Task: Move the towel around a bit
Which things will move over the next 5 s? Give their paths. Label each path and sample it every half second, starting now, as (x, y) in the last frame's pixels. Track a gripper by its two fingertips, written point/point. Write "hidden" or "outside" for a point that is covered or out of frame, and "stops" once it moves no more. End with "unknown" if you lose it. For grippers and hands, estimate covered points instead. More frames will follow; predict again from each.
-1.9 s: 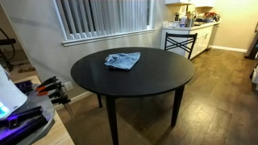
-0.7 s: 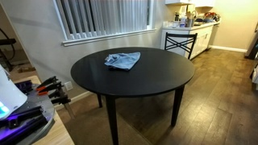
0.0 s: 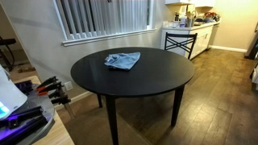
gripper: outside/(111, 2) (127, 11)/(116, 15) (127, 11)/(116, 16) (124, 26)/(115, 27) (128, 40)/(119, 40) (129, 45)/(121, 44) (126, 48)/(117, 47) (119, 58)/(111, 57) (123, 60)/(117, 60) (122, 62)/(119, 62) (124, 63)/(123, 63)

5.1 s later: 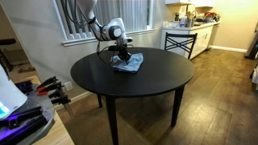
light blue towel: (128, 63) (131, 70) (115, 67) (106, 63) (120, 61) (130, 64) (133, 70) (124, 67) (116, 64) stops
gripper: (127, 65)/(126, 64) (128, 72)/(127, 72) (107, 69)/(106, 69) (99, 60)/(98, 60) (117, 58)/(115, 58) (131, 65)/(130, 65) (134, 71)/(133, 71) (119, 69)/(118, 70) (109, 63)/(108, 63) (113, 60)/(108, 61) (110, 53)/(101, 54)

